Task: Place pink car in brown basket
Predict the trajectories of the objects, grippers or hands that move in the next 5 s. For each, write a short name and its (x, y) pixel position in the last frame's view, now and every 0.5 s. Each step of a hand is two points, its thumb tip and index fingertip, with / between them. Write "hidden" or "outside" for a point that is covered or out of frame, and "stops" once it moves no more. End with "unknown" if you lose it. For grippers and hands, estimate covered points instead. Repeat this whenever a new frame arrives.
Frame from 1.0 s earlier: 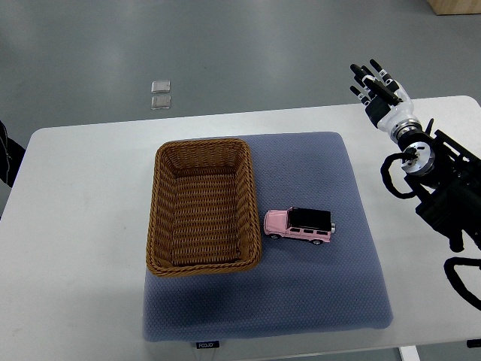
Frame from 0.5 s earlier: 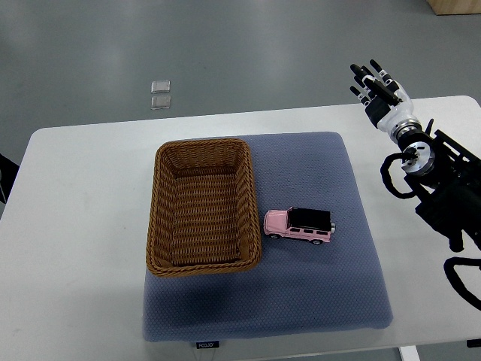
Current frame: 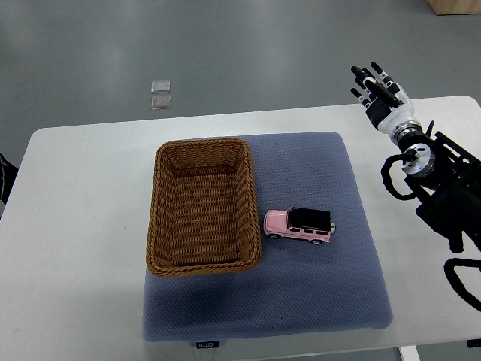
pink toy car with black roof: (299, 226) (299, 226) (299, 226) (299, 226) (299, 226) (299, 226) (299, 226) (299, 225) (302, 215) (301, 190) (290, 153)
white and black robot hand: (366, 81)/(373, 63) (378, 57)/(386, 32) (328, 118)/(310, 61) (355, 176)/(318, 134) (329, 228)/(285, 196) (314, 241)/(274, 208) (323, 242)/(286, 210) (321, 240)/(291, 208) (324, 229)/(298, 198) (325, 203)/(301, 171) (316, 165)/(293, 130)

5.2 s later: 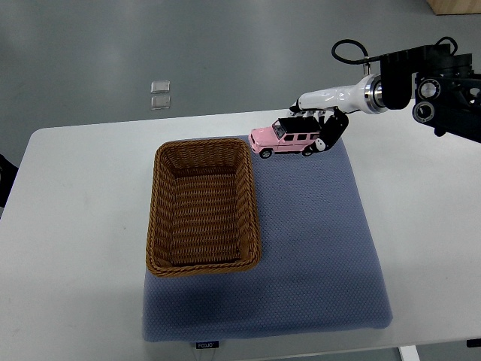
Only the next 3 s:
pink toy car with black roof: (286, 138) (226, 162) (198, 184) (195, 191) (198, 197) (203, 204) (205, 207)
white and black robot hand: (313, 150)/(290, 113) (254, 172)/(229, 138) (224, 194)/(201, 162) (220, 202)/(197, 169) (226, 178)/(206, 141) (234, 146)/(217, 105) (301, 96)/(292, 59)

